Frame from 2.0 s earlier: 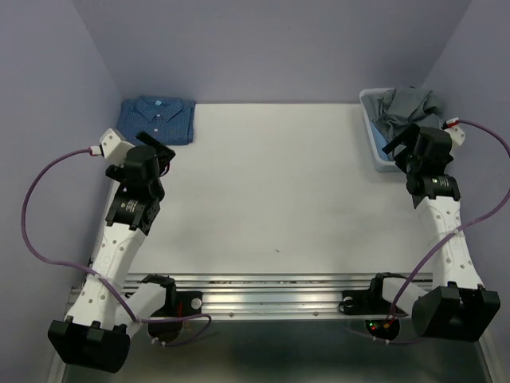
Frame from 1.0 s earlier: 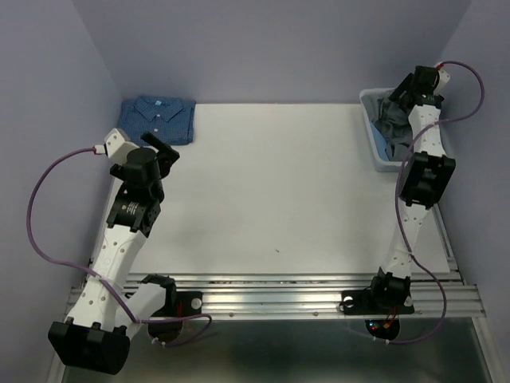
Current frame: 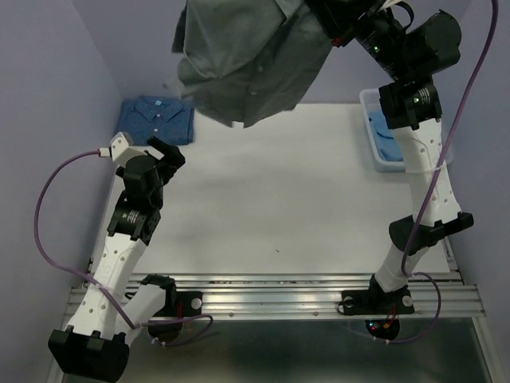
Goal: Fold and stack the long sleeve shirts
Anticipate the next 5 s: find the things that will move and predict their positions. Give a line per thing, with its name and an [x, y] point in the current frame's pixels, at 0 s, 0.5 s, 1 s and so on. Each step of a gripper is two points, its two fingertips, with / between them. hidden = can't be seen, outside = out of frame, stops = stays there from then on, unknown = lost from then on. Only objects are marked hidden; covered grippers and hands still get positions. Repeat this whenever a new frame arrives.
grey long sleeve shirt: [251, 53] [262, 176] [263, 192] [263, 192] [263, 192] [270, 187] [277, 142] [276, 135] [265, 161] [257, 196] [257, 195]
robot's left gripper: [154, 165]/[175, 147] [143, 188]/[163, 166] [173, 206]/[193, 188] [203, 220]/[222, 205] [217, 204]/[220, 202] [210, 174]/[210, 174] [156, 90]/[156, 90] [5, 36]/[5, 36] [9, 18]/[9, 18] [159, 103]/[182, 92] [197, 110]/[223, 103]
robot's right gripper: outside [321, 128]/[350, 130] [311, 182]/[338, 184] [298, 227]/[324, 227] [293, 228]/[319, 226] [309, 220]/[309, 220] [352, 109]/[352, 109] [377, 68]/[377, 68] [345, 94]/[345, 94] [313, 151]/[326, 131] [320, 139]/[346, 139]

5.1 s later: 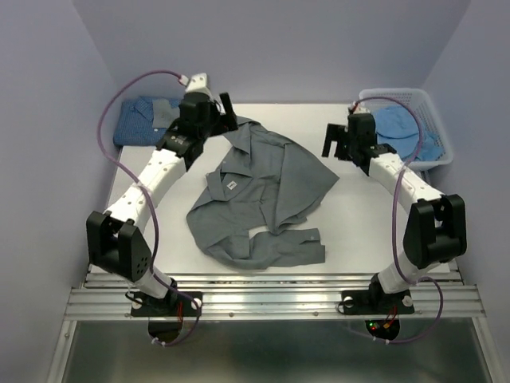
grey long sleeve shirt: [257, 195] [257, 195] [257, 195] [257, 192] [253, 179] [249, 170] [249, 170] [249, 170] [249, 170] [259, 178] [267, 187]
robot's left gripper: [209, 124]/[235, 119] [235, 179]/[260, 178] [238, 177]/[254, 172] [240, 165]/[240, 165] [193, 123]/[193, 123] [172, 123]/[192, 111] [187, 178]/[208, 165] [180, 224]/[198, 206] [196, 206]/[196, 206] [191, 203]/[191, 203] [175, 212]/[195, 192]
robot's right gripper: [322, 150]/[347, 153] [320, 179]/[342, 190] [315, 173]/[336, 184] [329, 180]/[329, 180] [342, 138]/[342, 138] [334, 114]/[357, 105] [299, 145]/[322, 142] [303, 166]/[327, 166] [317, 176]/[317, 176] [340, 201]/[342, 201] [335, 196]/[362, 207]

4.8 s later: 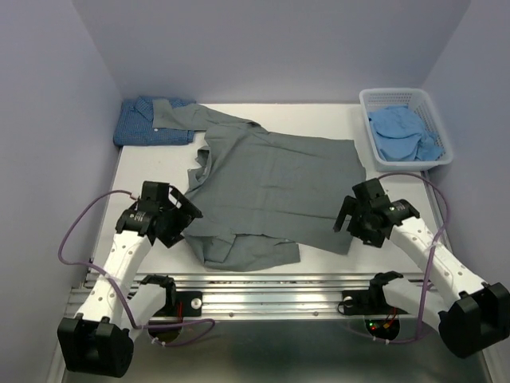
grey long sleeve shirt: [267, 187] [267, 187] [267, 185] [269, 184] [269, 184] [269, 184] [269, 183] [269, 183] [269, 181] [269, 177] [269, 169]
robot's left gripper: [182, 235]/[200, 215] [204, 175]/[226, 161] [220, 152]/[241, 143] [174, 160]/[194, 148] [180, 162]/[201, 151] [201, 230]/[223, 218] [228, 274]/[251, 263] [222, 271]/[237, 263] [239, 249]/[239, 249] [242, 233]/[242, 233] [235, 183]/[235, 183]
robot's right gripper: [337, 229]/[363, 241] [320, 188]/[345, 197] [308, 188]/[331, 195] [319, 181]/[342, 189] [322, 180]/[346, 186] [338, 206]/[362, 218] [339, 218]/[363, 232] [339, 218]/[362, 232] [341, 226]/[363, 242] [349, 231]/[349, 231] [347, 198]/[347, 198]

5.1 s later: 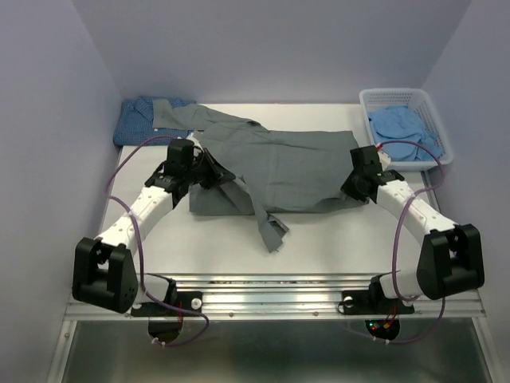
robot's left gripper: [234, 176]/[234, 176] [236, 150]/[236, 150] [225, 147]/[243, 135] [213, 159]/[233, 147] [201, 193]/[220, 179] [187, 196]/[206, 180] [189, 194]/[207, 178] [195, 194]/[213, 178] [197, 195]/[214, 179] [194, 198]/[210, 181] [192, 194]/[208, 176]
robot's right gripper: [347, 191]/[347, 191] [347, 175]/[347, 175] [338, 165]/[353, 172] [323, 162]/[347, 169] [257, 199]/[279, 194] [252, 209]/[270, 209] [270, 205]/[270, 205] [314, 167]/[314, 167] [334, 153]/[334, 153] [362, 160]/[362, 160] [359, 170]/[359, 170]

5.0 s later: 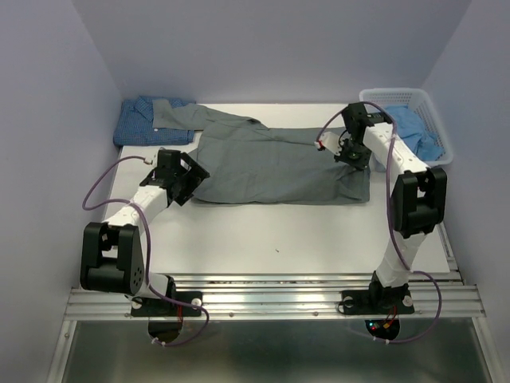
grey long sleeve shirt: [269, 160] [269, 160] [269, 160] [269, 160] [269, 162] [268, 185] [267, 205] stops
robot's left gripper: [192, 194]/[208, 175] [195, 183]/[211, 165] [223, 176]/[242, 162] [223, 186]/[240, 173] [220, 189]/[237, 175] [217, 214]/[235, 200] [204, 239]/[222, 222] [200, 204]/[220, 187] [188, 173]/[208, 158] [195, 144]/[215, 135] [197, 141]/[212, 133]
robot's right gripper: [360, 170]/[360, 170] [358, 168]/[366, 144] [304, 133]/[326, 127] [279, 182]/[297, 187] [315, 183]/[336, 191] [320, 206]/[342, 215] [326, 230]/[348, 243] [334, 209]/[357, 221] [344, 189]/[370, 201] [341, 161]/[366, 168] [341, 158]/[365, 164]

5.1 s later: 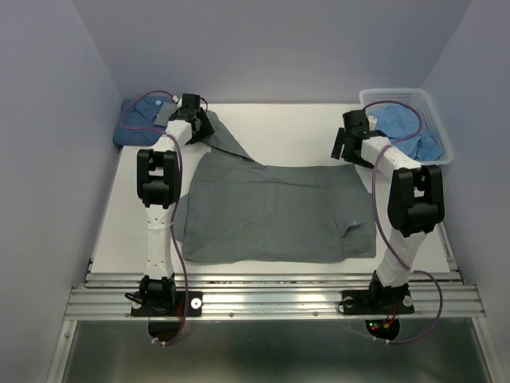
grey long sleeve shirt: [267, 205] [268, 206] [269, 205] [269, 206] [269, 200] [272, 185] [274, 195] [275, 203] [276, 208] [276, 216] [278, 215]
robot's left gripper: [200, 140]/[210, 134] [212, 132]/[212, 132] [207, 115]/[207, 115] [205, 119]/[205, 119] [204, 105]/[204, 105] [201, 112]/[201, 112] [191, 150]/[191, 150] [200, 206]/[200, 206] [215, 229]/[215, 229] [221, 225]/[221, 225] [223, 246]/[223, 246]
robot's right gripper: [341, 158]/[365, 165] [339, 162]/[362, 168] [338, 161]/[353, 165] [346, 170]/[349, 172] [347, 150]/[347, 150] [343, 139]/[343, 139] [345, 145]/[345, 145] [347, 165]/[347, 165] [347, 178]/[347, 178] [349, 183]/[349, 183] [347, 154]/[347, 154]

